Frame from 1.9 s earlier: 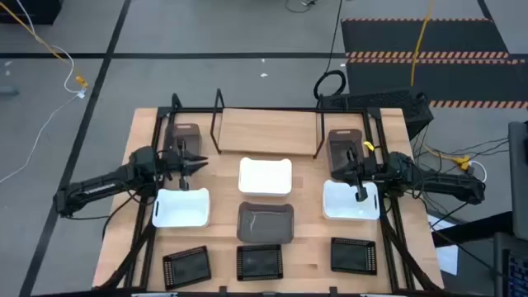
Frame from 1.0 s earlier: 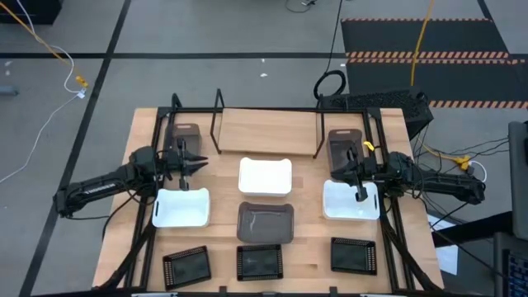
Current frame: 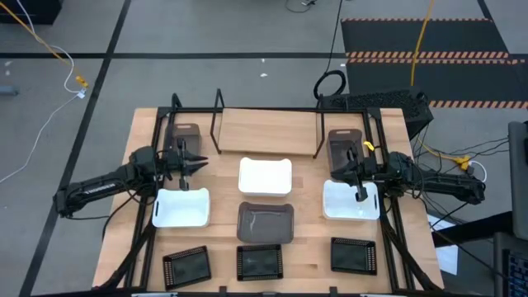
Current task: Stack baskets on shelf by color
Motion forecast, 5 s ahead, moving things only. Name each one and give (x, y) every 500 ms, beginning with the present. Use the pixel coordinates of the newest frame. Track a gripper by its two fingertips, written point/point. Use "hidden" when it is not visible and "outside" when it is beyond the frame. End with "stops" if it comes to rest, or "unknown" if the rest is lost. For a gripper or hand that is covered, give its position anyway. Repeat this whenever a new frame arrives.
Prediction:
translucent gray basket: (346, 154) (346, 154) (346, 154) (346, 154) (346, 154) (346, 154) (352, 151) (364, 137) (359, 105) (310, 79) (285, 95)
robot's left gripper: (208, 159)/(208, 163) (208, 159)/(208, 163) (208, 159)/(208, 163) (208, 158)/(208, 162) (206, 156)/(206, 160) (205, 146)/(206, 150) (203, 141)/(203, 142) (200, 139)/(201, 141) (197, 134)/(199, 138) (201, 127)/(204, 131) (204, 123)/(207, 126)
robot's right gripper: (330, 177)/(330, 175) (330, 176)/(330, 175) (332, 173)/(332, 172) (324, 167)/(325, 162) (345, 170)/(347, 162) (353, 179)/(356, 171) (353, 175)/(354, 175) (362, 158)/(362, 158) (355, 136)/(355, 136) (312, 103)/(312, 103) (286, 127)/(286, 127)

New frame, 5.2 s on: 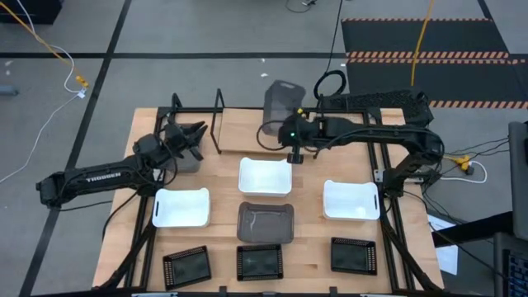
translucent gray basket: (282, 109) (296, 117) (300, 124) stops
robot's left gripper: (205, 122)/(208, 125) (205, 122)/(207, 125) (206, 122)/(209, 125) (214, 137)/(216, 140) (222, 136)/(224, 139) (224, 152)/(226, 155) (223, 162)/(224, 165) (202, 162)/(204, 165) (188, 167)/(190, 170) (198, 161)/(200, 164) (190, 152)/(192, 156)
robot's right gripper: (286, 134)/(286, 134) (298, 143)/(298, 143) (299, 144)/(299, 142) (288, 137)/(290, 130) (259, 161)/(260, 152) (241, 172)/(242, 164) (241, 178)/(241, 170) (239, 171)/(239, 163) (227, 163)/(228, 155) (205, 162)/(205, 153) (187, 169)/(187, 160)

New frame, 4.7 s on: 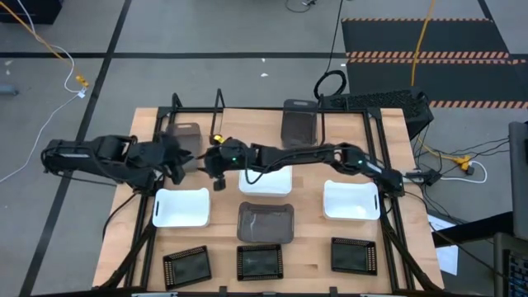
robot's left gripper: (191, 153)/(194, 157) (190, 151)/(192, 154) (195, 159)/(197, 163) (197, 170)/(199, 173) (193, 156)/(196, 159) (178, 125)/(182, 126) (177, 120)/(191, 123) (183, 109)/(192, 116) (187, 117)/(190, 127) (183, 117)/(187, 125) (177, 129)/(177, 130)
robot's right gripper: (196, 167)/(196, 159) (192, 168)/(191, 158) (213, 179)/(210, 169) (259, 169)/(257, 157) (278, 162)/(277, 151) (278, 165)/(277, 154) (280, 169)/(279, 158) (281, 171)/(280, 160) stops

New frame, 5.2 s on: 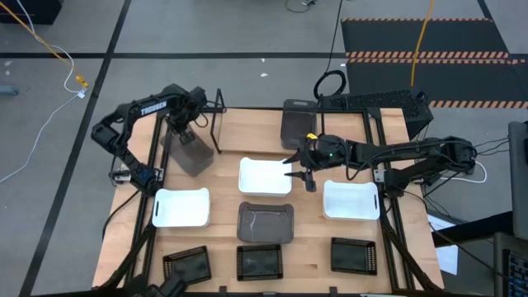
translucent gray basket: (187, 150) (186, 141) (184, 133) (211, 144) (238, 156) (253, 162) (262, 163) (267, 166) (275, 155) (296, 124) (300, 109)
robot's left gripper: (173, 132)/(173, 132) (168, 118)/(168, 118) (172, 109)/(172, 110) (188, 127)/(188, 127) (219, 133)/(219, 134) (236, 138)/(236, 138) (243, 141)/(244, 141) (253, 149)/(253, 149) (262, 137)/(263, 142) (249, 105)/(252, 123) (213, 109)/(219, 125)
robot's right gripper: (283, 173)/(282, 163) (283, 175)/(282, 165) (279, 169)/(277, 158) (278, 168)/(277, 157) (271, 190)/(267, 179) (275, 193)/(270, 184) (283, 181)/(278, 173) (289, 180)/(287, 178) (289, 177)/(289, 177) (306, 149)/(306, 149) (300, 129)/(300, 129)

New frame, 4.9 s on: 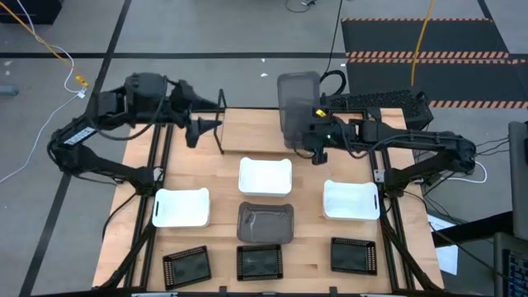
translucent gray basket: (299, 109) (303, 110) (305, 117) (305, 122) stops
translucent gray basket: (266, 223) (266, 223) (266, 223) (266, 223) (266, 223) (266, 223) (266, 223) (266, 222) (267, 223) (266, 186) (265, 165)
robot's left gripper: (217, 106)/(222, 123) (221, 127)/(225, 137) (227, 136)/(230, 144) (227, 137)/(231, 145) (231, 142)/(234, 150) (233, 148)/(236, 156) (238, 155)/(240, 164) (239, 156)/(240, 165) (239, 156)/(240, 164) (239, 154)/(240, 162) (234, 145)/(237, 152)
robot's right gripper: (302, 132)/(302, 132) (301, 129)/(301, 129) (303, 134)/(303, 134) (302, 141)/(302, 141) (303, 139)/(303, 131) (310, 159)/(310, 149) (296, 216)/(291, 208) (294, 214)/(290, 211) (296, 219)/(295, 219) (297, 183)/(297, 183) (310, 131)/(310, 131)

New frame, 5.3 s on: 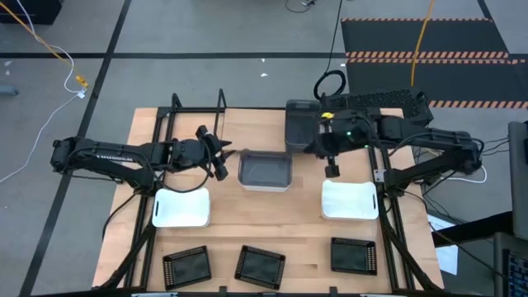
translucent gray basket: (265, 169) (265, 169) (264, 169) (267, 168) (275, 158) (268, 155) (279, 141) (297, 124) (306, 116) (305, 121) (304, 125)
white basket: (265, 172) (265, 172) (264, 172) (266, 174) (270, 167) (259, 182) (250, 189) (243, 191) (239, 193) stops
robot's left gripper: (232, 143)/(236, 150) (232, 143)/(236, 150) (231, 142)/(235, 149) (225, 138)/(229, 145) (212, 140)/(217, 148) (227, 155)/(230, 164) (232, 160)/(235, 170) (232, 154)/(235, 163) (232, 153)/(235, 162) stops
robot's right gripper: (303, 152)/(303, 152) (291, 171)/(287, 165) (290, 168)/(287, 166) (291, 172)/(291, 172) (295, 176)/(295, 176) (283, 182)/(283, 182) (293, 145)/(293, 145) (307, 128)/(307, 128) (305, 135)/(305, 135) (305, 144)/(306, 143) (305, 144)/(305, 140)

